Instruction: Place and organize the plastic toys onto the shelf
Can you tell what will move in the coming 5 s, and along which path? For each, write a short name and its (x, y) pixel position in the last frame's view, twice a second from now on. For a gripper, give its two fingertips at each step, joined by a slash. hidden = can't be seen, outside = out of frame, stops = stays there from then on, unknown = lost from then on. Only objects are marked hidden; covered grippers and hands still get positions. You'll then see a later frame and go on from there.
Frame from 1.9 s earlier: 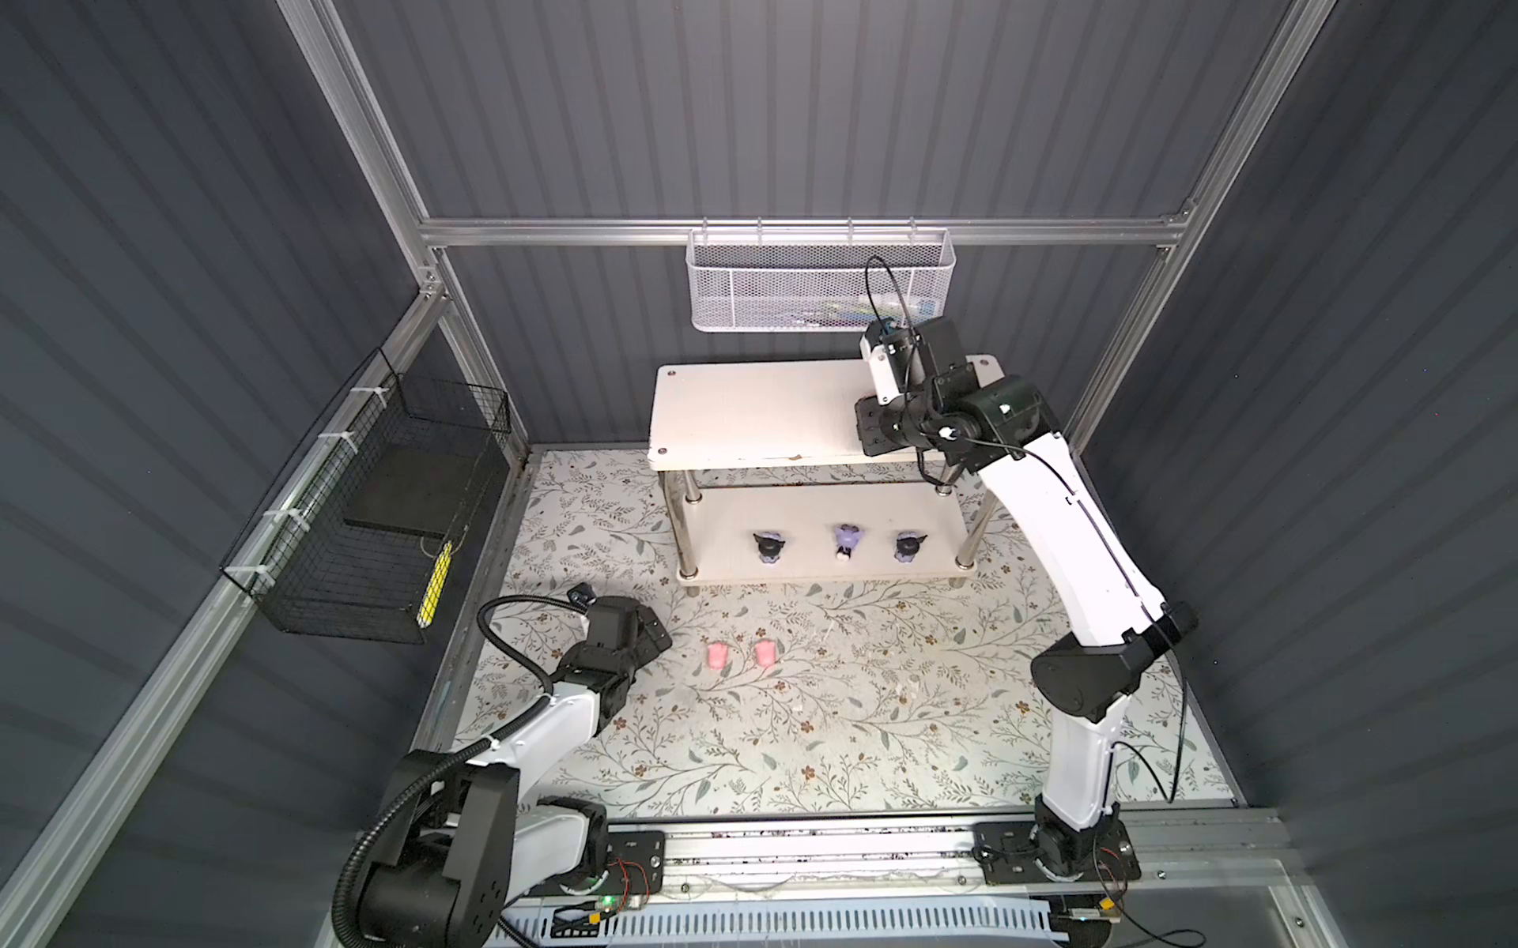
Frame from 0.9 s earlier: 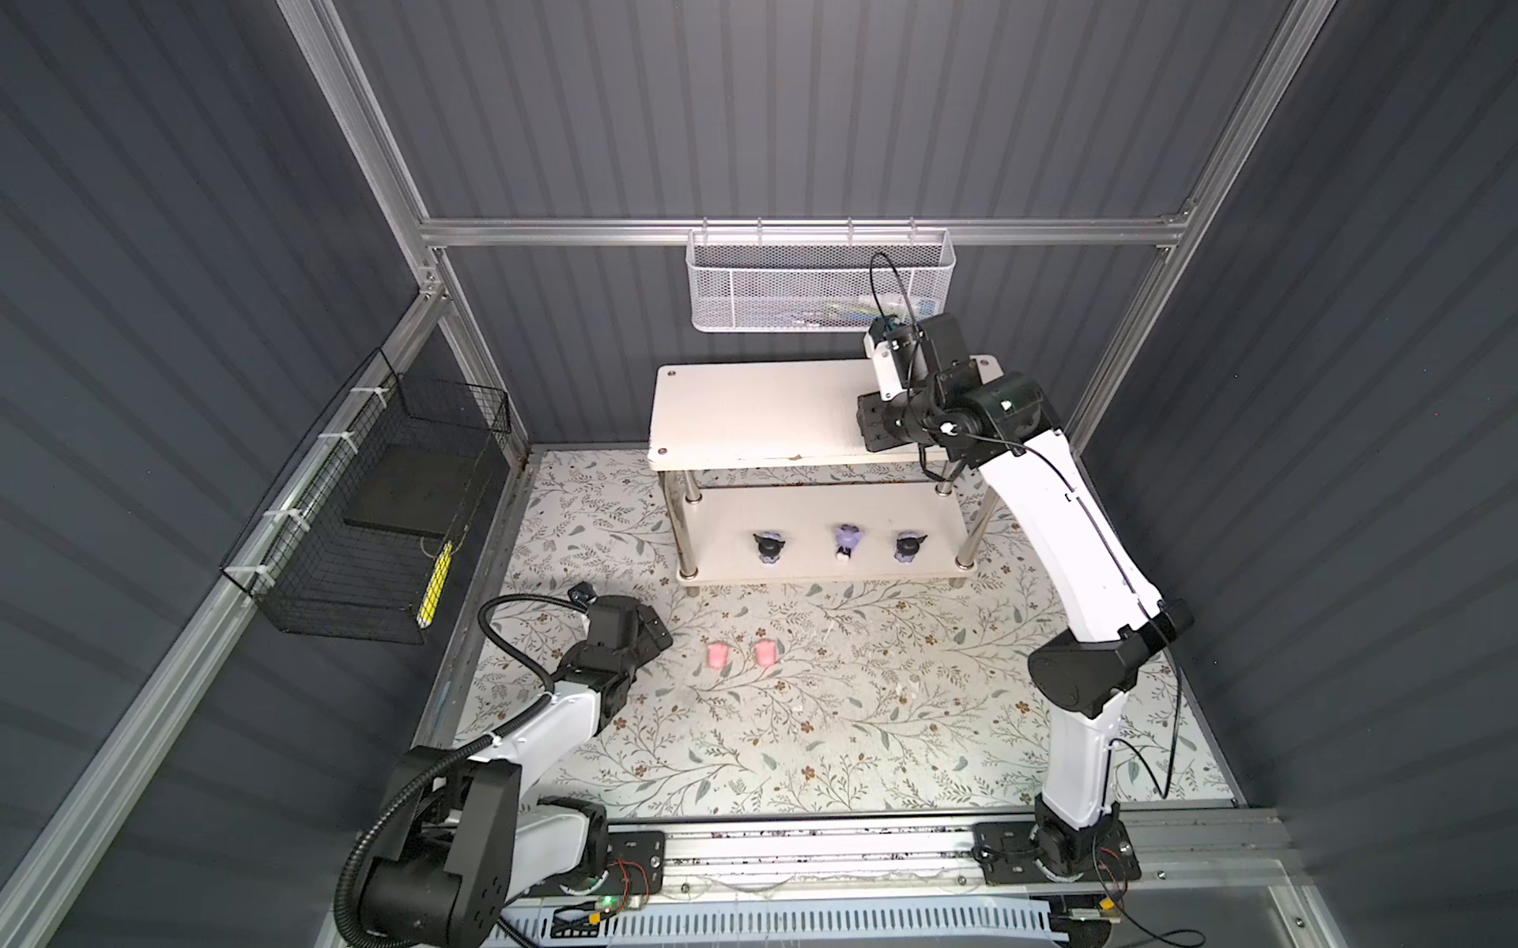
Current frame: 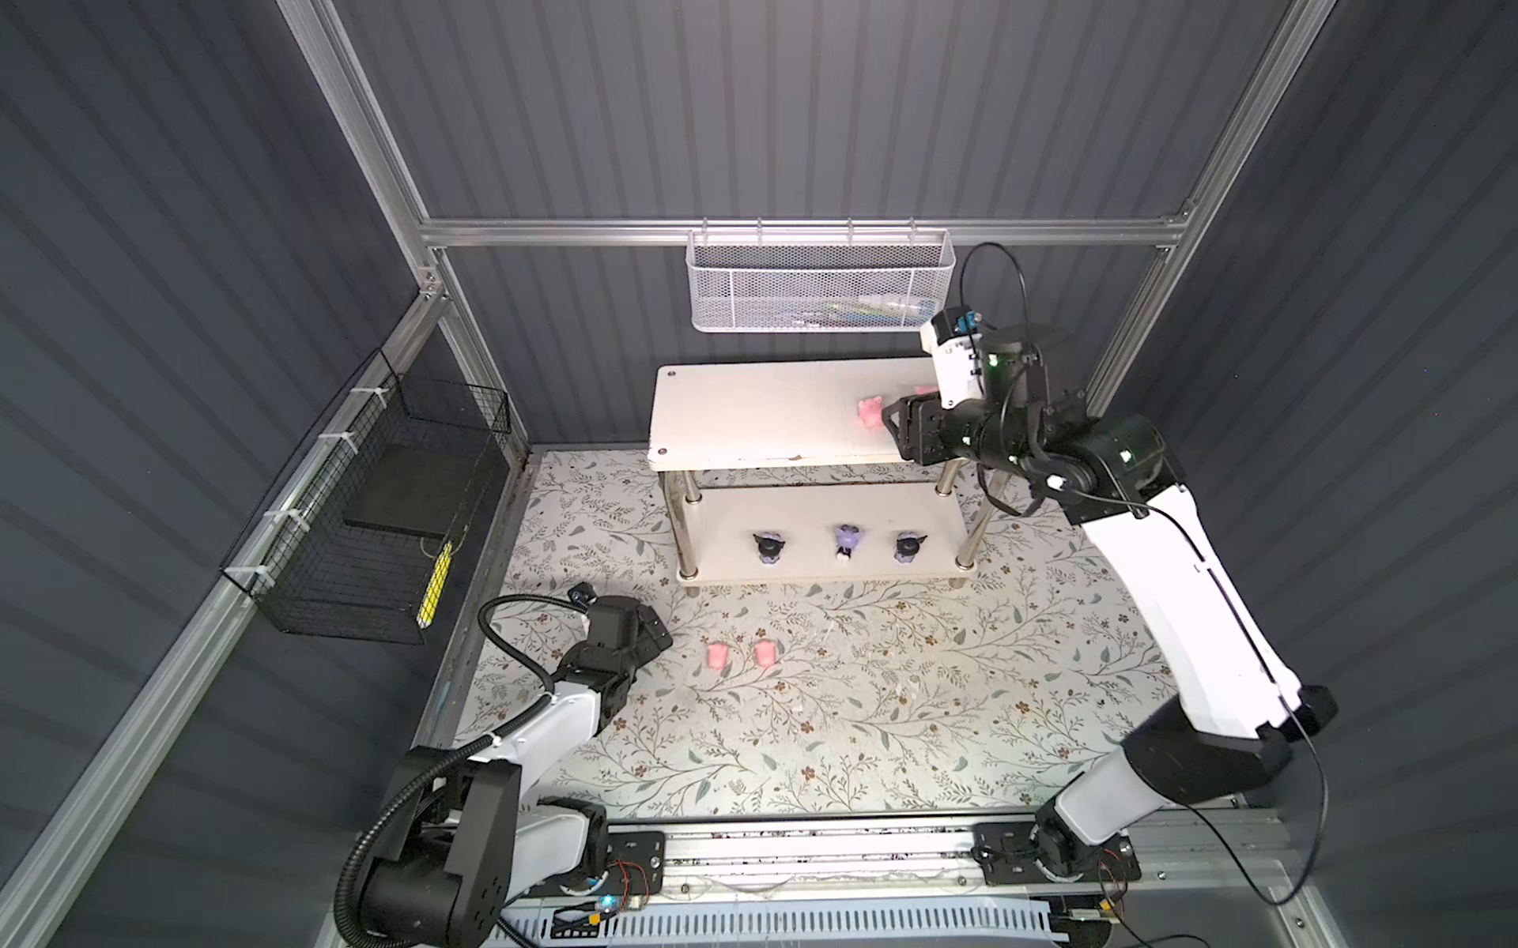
robot's left gripper: (603, 650)/(653, 620) (603, 650)/(653, 620) (599, 643)/(650, 613) (624, 648)/(672, 623) (671, 671)/(726, 662) (681, 666)/(727, 660) (694, 660)/(731, 657) (703, 656)/(730, 654) (710, 654)/(727, 653) (713, 611)/(731, 609) (742, 540)/(762, 540)
robot's right gripper: (880, 416)/(922, 407) (873, 532)/(908, 508) (793, 650)/(823, 626) (803, 647)/(839, 634) (877, 649)/(914, 651) (893, 651)/(930, 654) (891, 649)/(927, 653) (887, 650)/(923, 655) stops

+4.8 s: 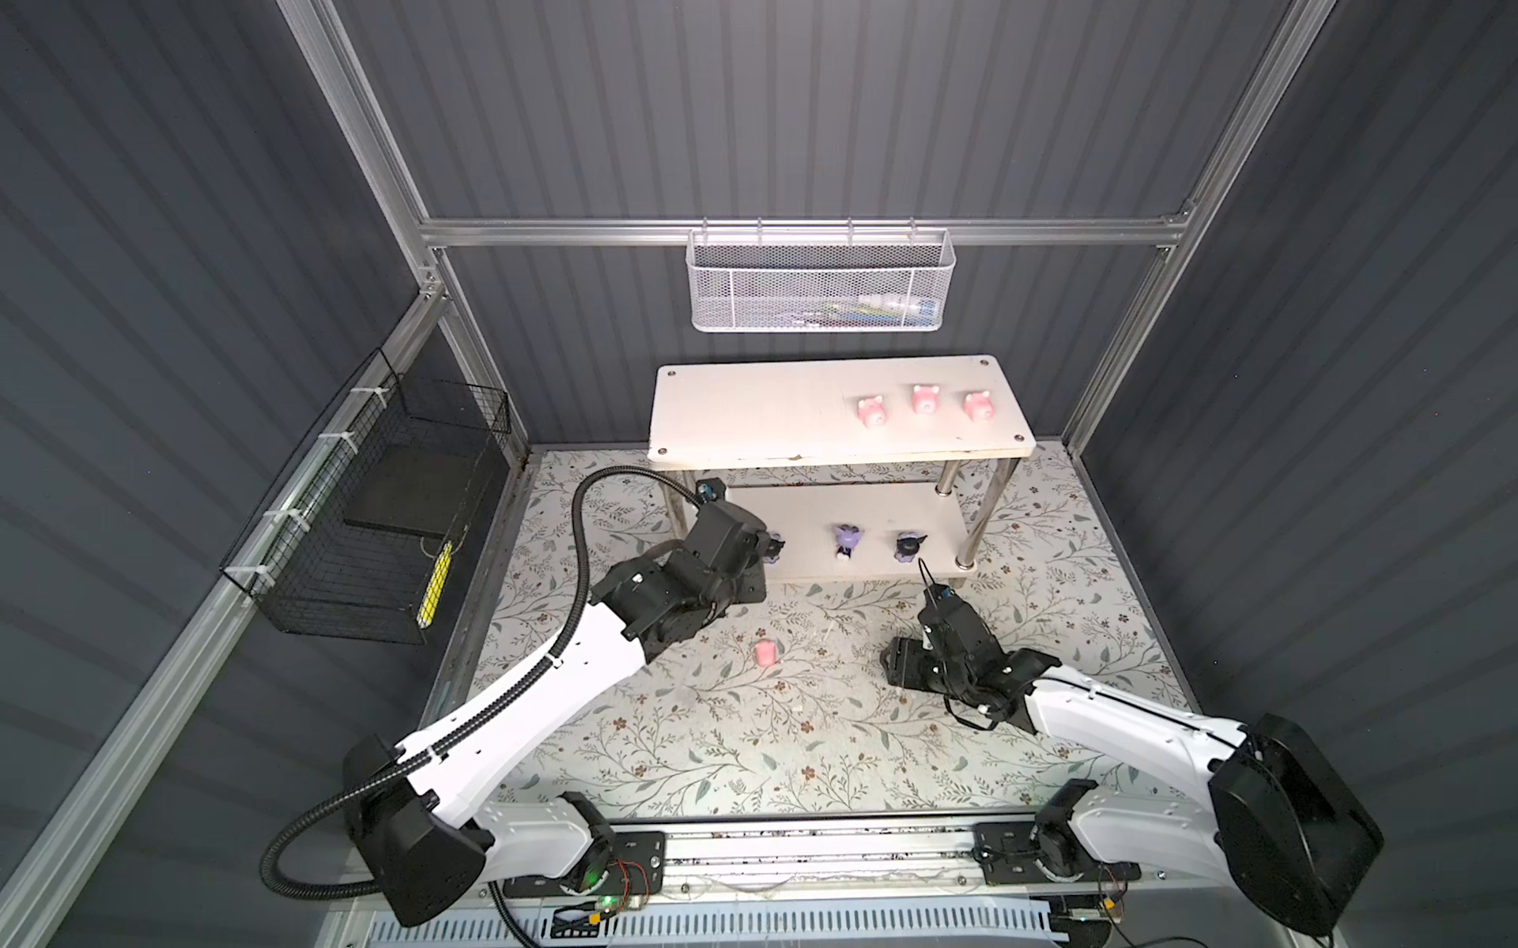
robot's left gripper: (732, 563)/(752, 561) (759, 497)/(779, 496) (807, 424)/(829, 426) (791, 416)/(812, 416) (787, 413)/(807, 412) (793, 409)/(813, 408) (795, 413)/(817, 412) (794, 412)/(820, 410) (779, 407)/(819, 405) (727, 386)/(772, 381) (667, 499)/(714, 496)

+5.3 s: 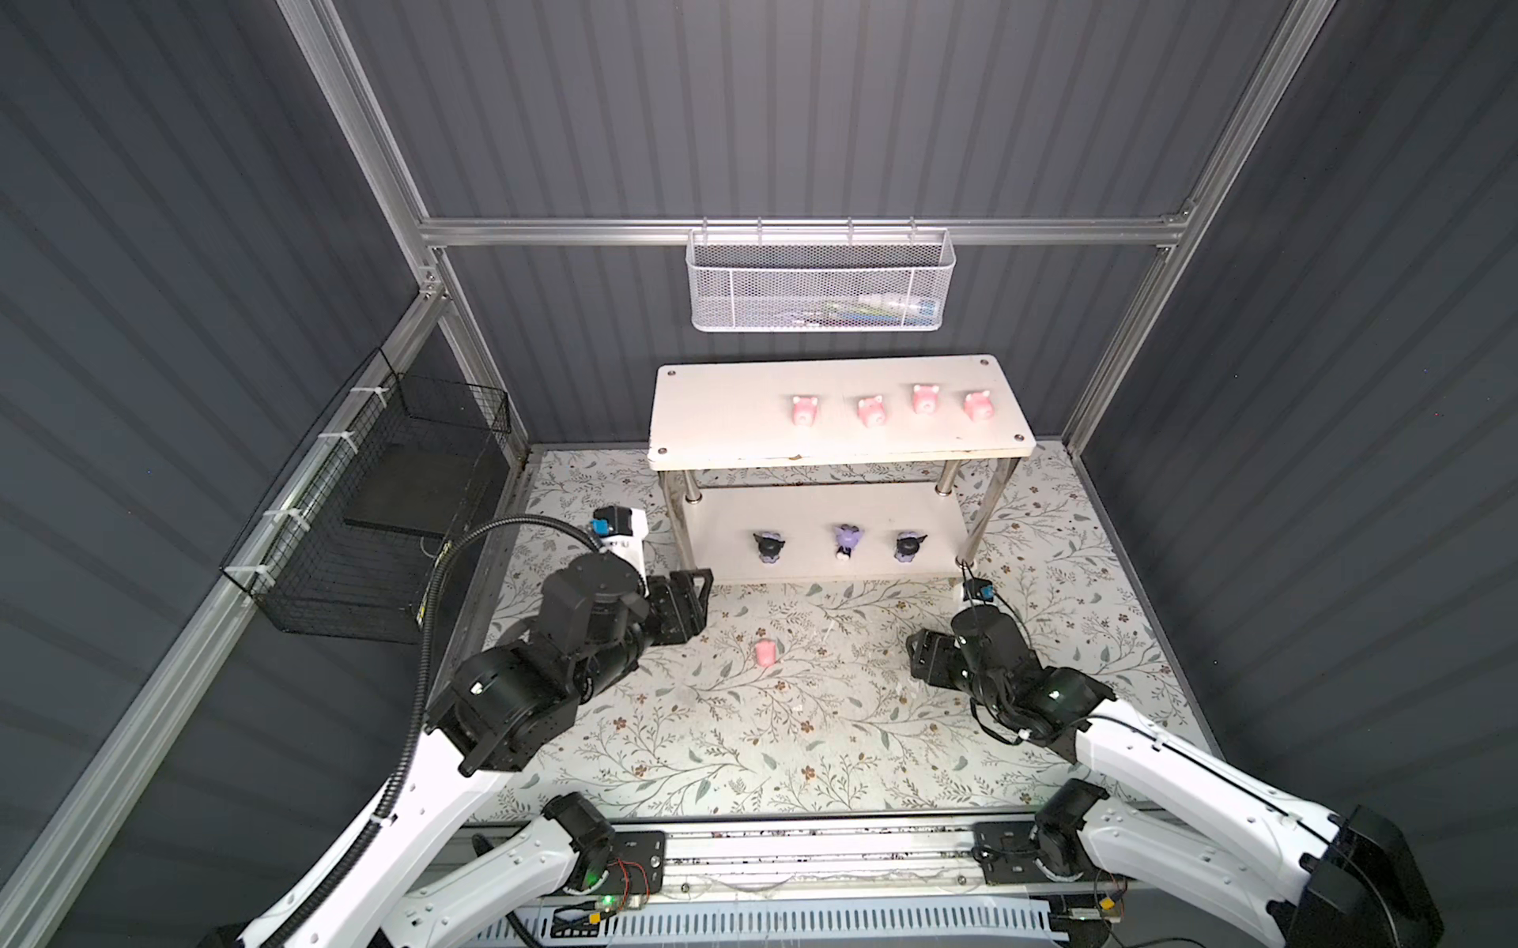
robot's left gripper: (670, 581)/(713, 576) (715, 646)/(760, 642) (741, 656)/(784, 653) (751, 655)/(787, 652) (755, 656)/(782, 653) (757, 655)/(782, 652) (758, 654)/(775, 653) (755, 604)/(773, 601) (726, 542)/(745, 541) (738, 452)/(760, 454) (715, 425)/(736, 425)

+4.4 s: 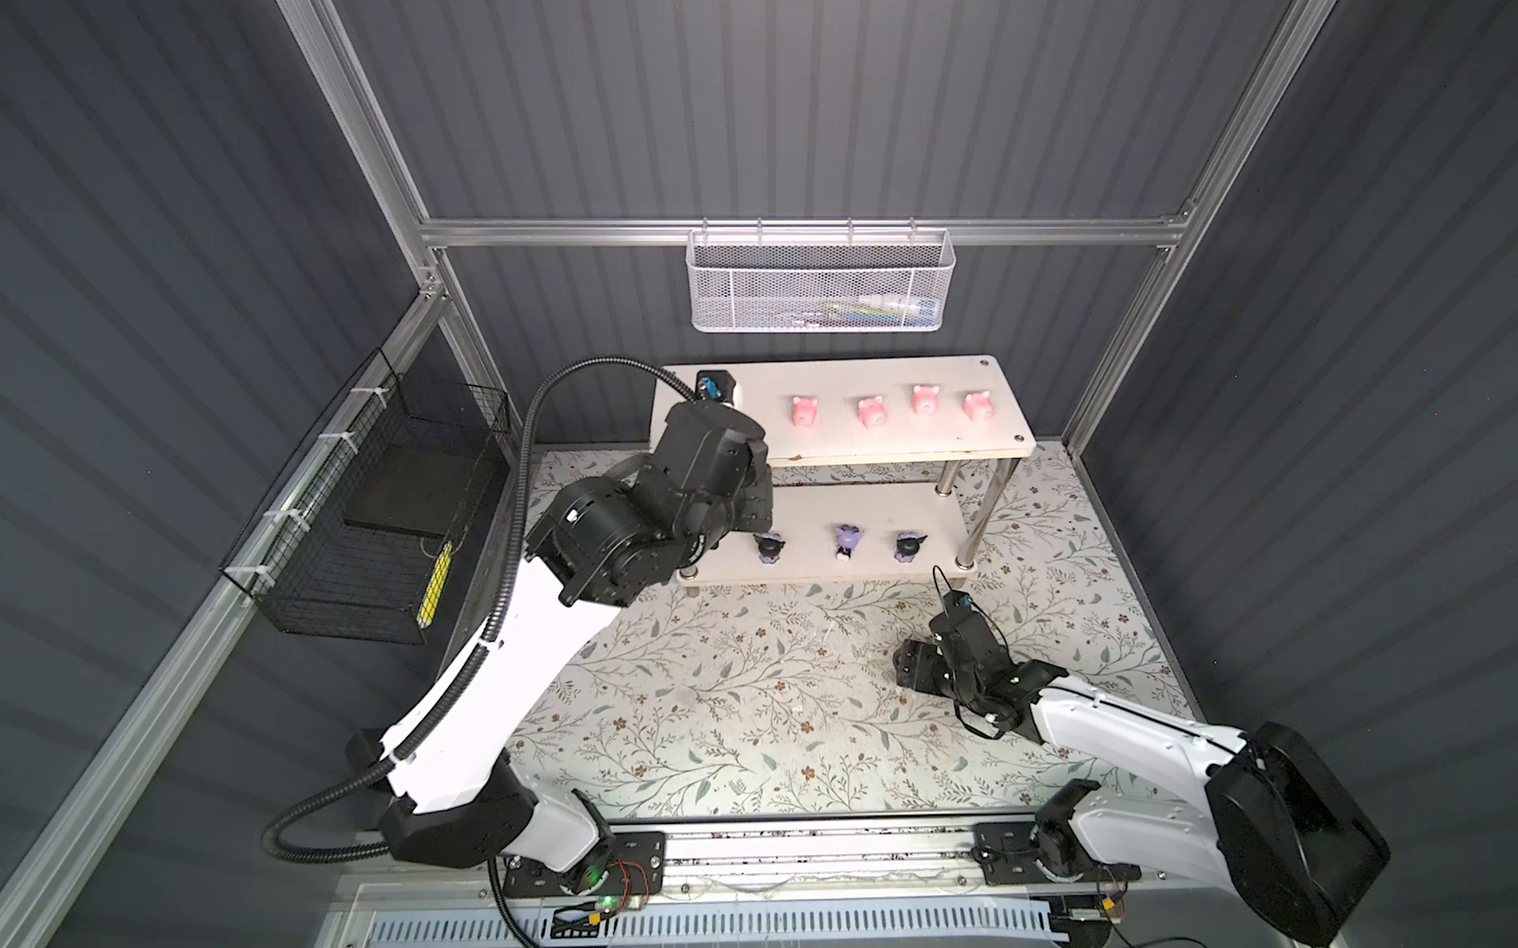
robot's left gripper: (735, 472)/(757, 473) (714, 427)/(735, 426) (712, 411)/(732, 410) (716, 408)/(737, 406) (710, 407)/(741, 405) (686, 385)/(735, 381) (569, 443)/(630, 434) (557, 588)/(612, 572) (541, 601)/(596, 580) (568, 594)/(624, 581) (572, 586)/(629, 575)
robot's right gripper: (896, 657)/(939, 666) (892, 656)/(935, 665) (890, 658)/(933, 667) (887, 658)/(930, 666) (887, 657)/(929, 665) (886, 657)/(929, 665) (897, 639)/(940, 647) (970, 606)/(1021, 620) (1033, 569)/(1083, 594) (1026, 555)/(1077, 573) (1000, 563)/(1057, 576)

